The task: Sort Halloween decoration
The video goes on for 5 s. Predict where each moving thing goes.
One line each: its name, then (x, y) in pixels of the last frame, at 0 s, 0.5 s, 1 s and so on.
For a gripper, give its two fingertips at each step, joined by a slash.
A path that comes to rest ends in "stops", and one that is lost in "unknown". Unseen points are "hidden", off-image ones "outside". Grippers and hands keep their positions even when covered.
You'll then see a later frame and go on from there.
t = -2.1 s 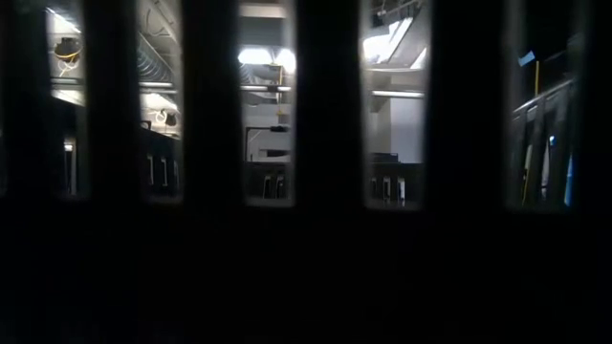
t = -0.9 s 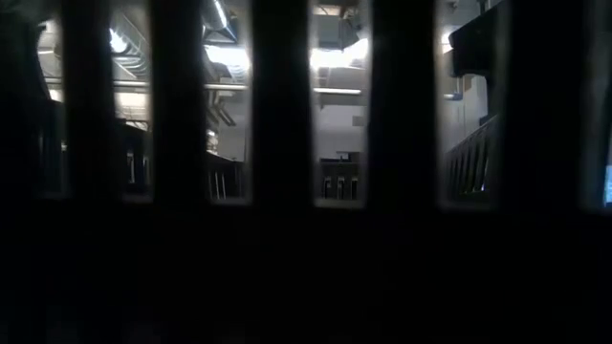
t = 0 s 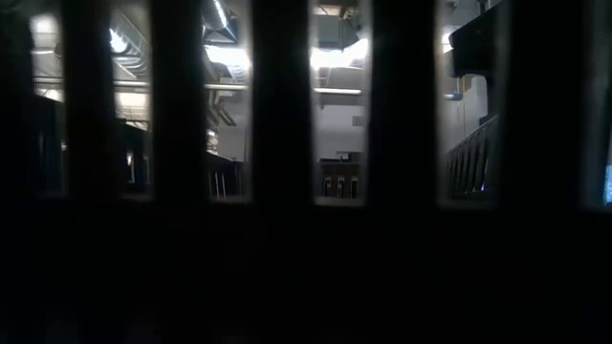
black slotted plastic crate: (279, 191) (279, 191) (279, 191) (279, 191) (279, 191) (279, 191) (279, 191) (281, 191) (288, 191) (295, 191) (301, 191)

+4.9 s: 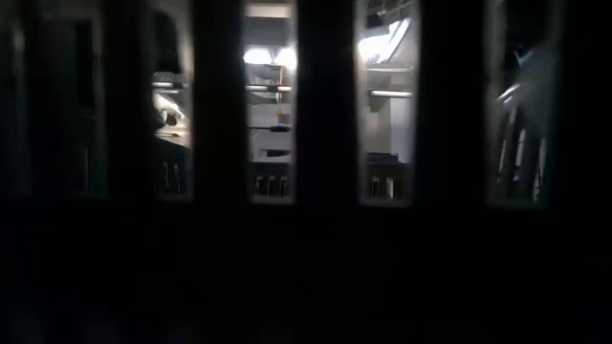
black slotted plastic crate: (300, 191) (303, 191) (303, 191) (306, 191) (314, 191) stops

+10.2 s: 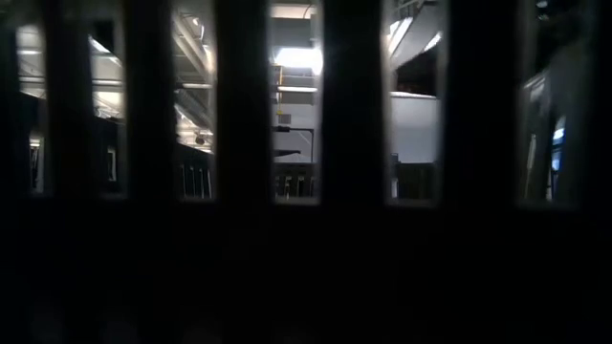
right gripper: outside outside (394, 120)/(378, 107) (394, 120)/(378, 107) (360, 114)/(347, 96) (310, 100)/(301, 75) (299, 87)/(289, 62) (299, 92)/(287, 69) stops

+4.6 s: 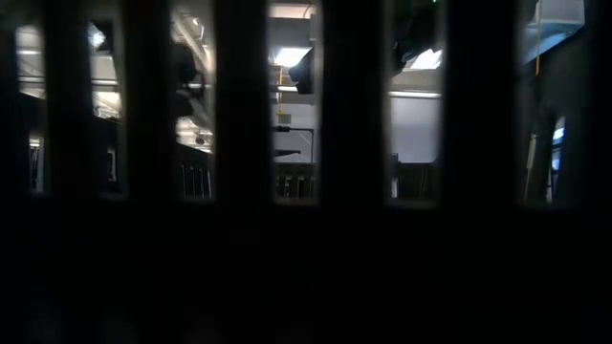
black slotted plastic crate: (318, 191) (318, 191) (318, 191) (318, 191) (318, 191) (318, 191) (324, 191) (331, 191) stops
right gripper: (299, 94)/(289, 71) (299, 92)/(288, 69) (298, 90)/(287, 68) (298, 90)/(287, 68) (298, 90)/(287, 68) (298, 90)/(287, 68) (301, 90)/(292, 63) (304, 90)/(296, 57) stops

